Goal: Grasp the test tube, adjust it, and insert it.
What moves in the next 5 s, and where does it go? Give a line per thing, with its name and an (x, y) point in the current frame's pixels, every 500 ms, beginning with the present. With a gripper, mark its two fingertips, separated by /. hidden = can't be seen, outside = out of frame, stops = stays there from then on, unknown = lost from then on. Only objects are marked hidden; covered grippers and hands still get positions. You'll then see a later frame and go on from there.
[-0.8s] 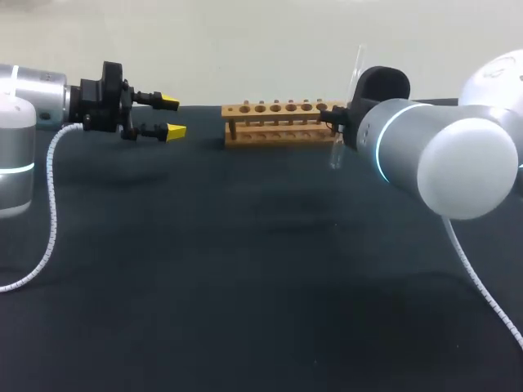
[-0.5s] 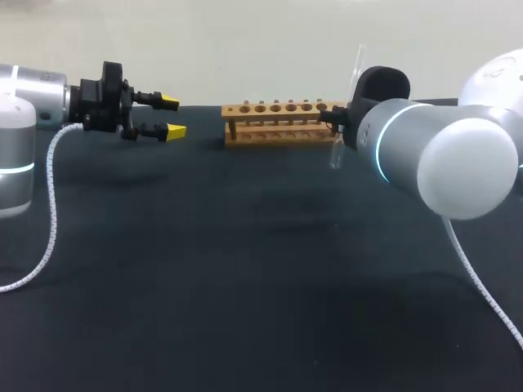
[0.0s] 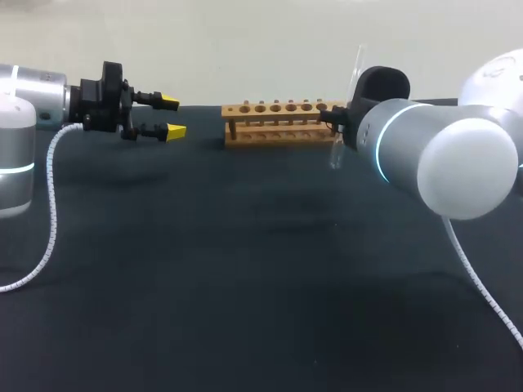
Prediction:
clear glass test tube: (349, 107) (341, 87) (327, 66) (318, 56) (314, 54) (314, 57) (312, 64) (310, 72) (308, 80) (308, 84) (308, 88)
robot's right gripper: (339, 116)/(349, 118) (331, 96)/(342, 97) (319, 74)/(330, 75) (311, 62)/(322, 62) (308, 59)/(319, 59) (308, 61)/(319, 61) (309, 66)/(319, 66) (305, 75)/(315, 76) (303, 83)/(313, 83) (302, 89)/(312, 89) (301, 90)/(315, 91)

